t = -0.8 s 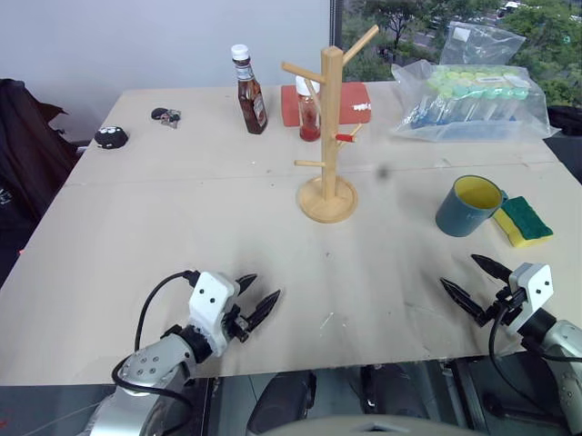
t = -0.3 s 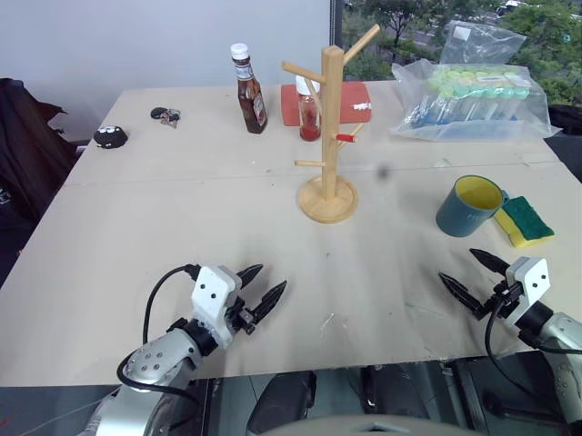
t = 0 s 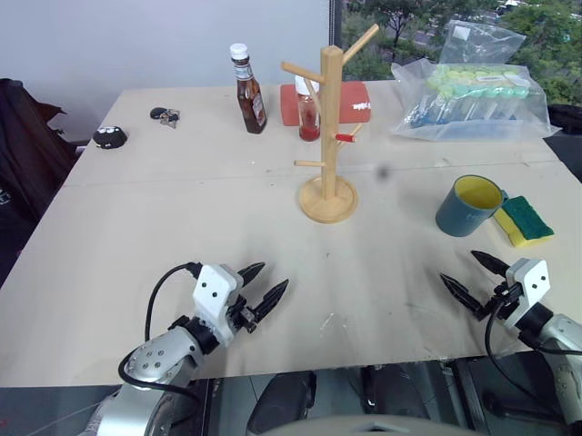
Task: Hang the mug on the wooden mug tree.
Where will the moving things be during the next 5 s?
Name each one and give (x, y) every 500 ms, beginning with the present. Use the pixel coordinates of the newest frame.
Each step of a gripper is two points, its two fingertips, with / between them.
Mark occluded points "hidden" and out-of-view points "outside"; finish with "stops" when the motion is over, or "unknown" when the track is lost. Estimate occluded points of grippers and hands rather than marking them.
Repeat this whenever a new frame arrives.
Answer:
teal mug with yellow interior: (469, 205) (468, 204) (460, 200) (444, 200) (434, 200) (435, 200) (432, 191) (415, 176) (386, 177) (364, 172) (352, 167)
left gripper: (266, 263)/(289, 279) (282, 225)/(316, 254) (318, 213)/(346, 254) (314, 218)/(341, 261) (311, 222)/(338, 266) (310, 223)/(336, 267) (303, 210)/(335, 250) (292, 188)/(332, 222) (292, 185)/(333, 218) (290, 184)/(330, 216) (271, 181)/(313, 210)
right gripper: (470, 251)/(439, 273) (526, 212)/(492, 228) (514, 184)/(476, 200) (485, 183)/(455, 200) (461, 185)/(443, 198) (450, 188)/(445, 194) (448, 173)/(444, 180) (430, 146)/(428, 155) (403, 143)/(401, 154) (384, 142)/(385, 153) (373, 141)/(374, 151)

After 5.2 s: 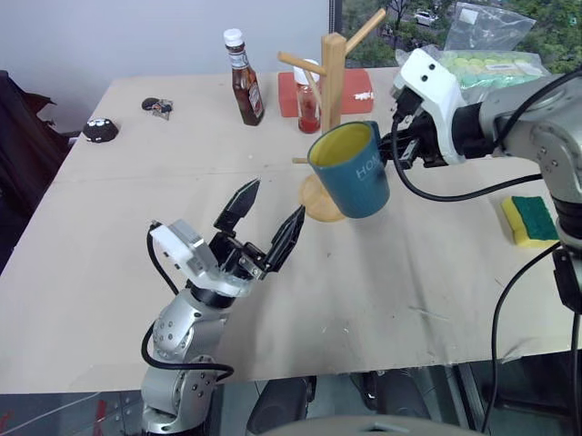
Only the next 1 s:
left gripper: (260, 178)/(304, 205) (268, 198)/(310, 224) (276, 219)/(316, 243)
right gripper: (369, 143)/(371, 153) (403, 159)/(391, 174) (437, 174)/(412, 196)

